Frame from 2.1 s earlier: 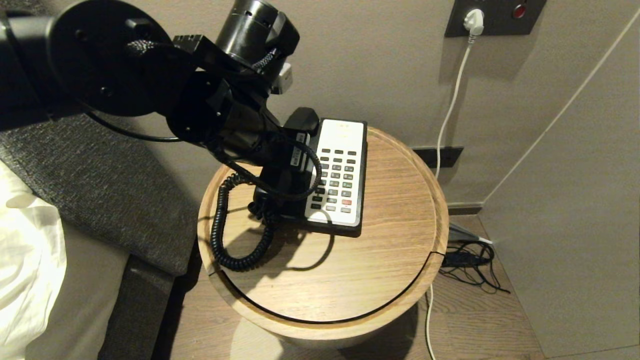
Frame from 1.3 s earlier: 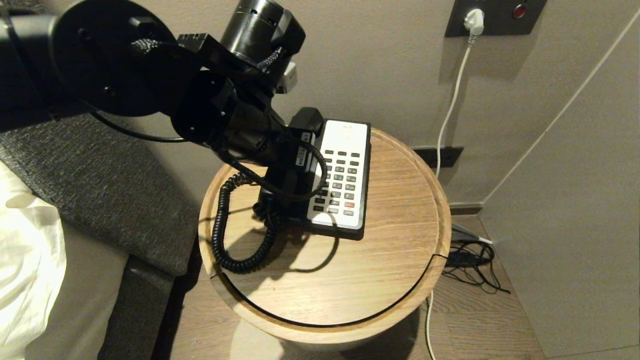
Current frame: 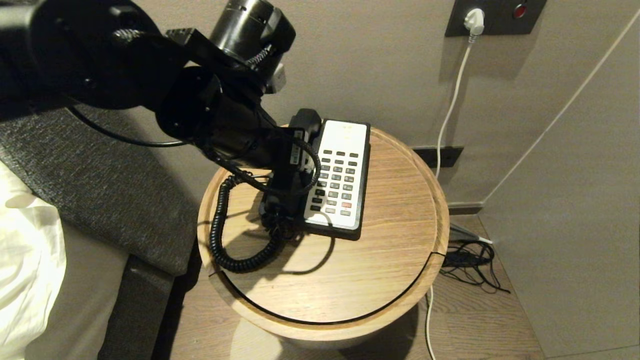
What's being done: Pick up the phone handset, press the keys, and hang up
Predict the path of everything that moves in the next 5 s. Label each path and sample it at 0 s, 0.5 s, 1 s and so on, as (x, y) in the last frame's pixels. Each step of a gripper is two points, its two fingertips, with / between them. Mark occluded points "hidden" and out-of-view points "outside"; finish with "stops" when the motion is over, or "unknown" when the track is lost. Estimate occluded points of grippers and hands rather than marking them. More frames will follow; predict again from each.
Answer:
robot's left gripper: (262, 151)/(311, 155) (228, 132)/(270, 130) (167, 108)/(170, 108) (105, 79)/(108, 78) (43, 52)/(45, 49) (36, 55)/(38, 52) (39, 60)/(42, 57) (42, 62)/(44, 60) (43, 65)/(45, 62) (40, 69)/(42, 67) (30, 77)/(32, 75)
robot's right gripper: outside outside outside (431, 161)/(433, 162) (363, 202)/(365, 203) (352, 213)/(353, 213) (346, 216)/(348, 216) (341, 213)/(342, 213) (341, 214)/(342, 214) (346, 207)/(348, 207) (354, 199)/(355, 199)

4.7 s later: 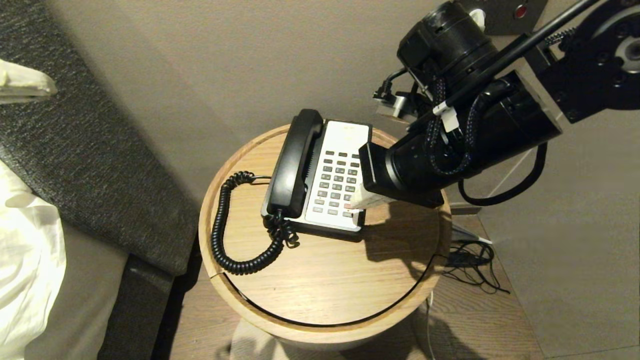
robot's left gripper: (38, 70)/(40, 67) (6, 98)/(9, 96) outside outside outside outside outside outside outside outside outside
robot's right gripper: (349, 203)/(350, 203) (378, 181)/(379, 181) (543, 152)/(544, 153) outside outside outside outside outside outside outside outside

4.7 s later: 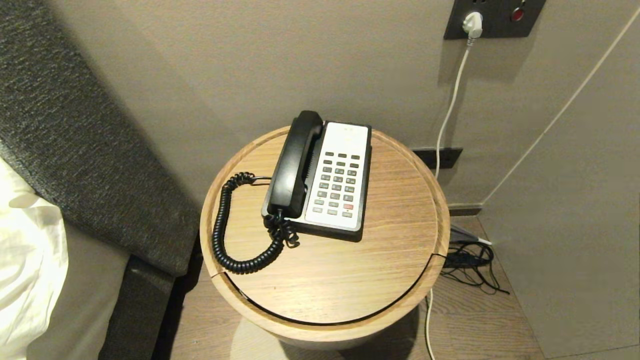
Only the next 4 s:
black phone handset: (294, 164) (295, 165) (295, 166) (296, 169) (299, 178) (301, 188) (303, 196) stops

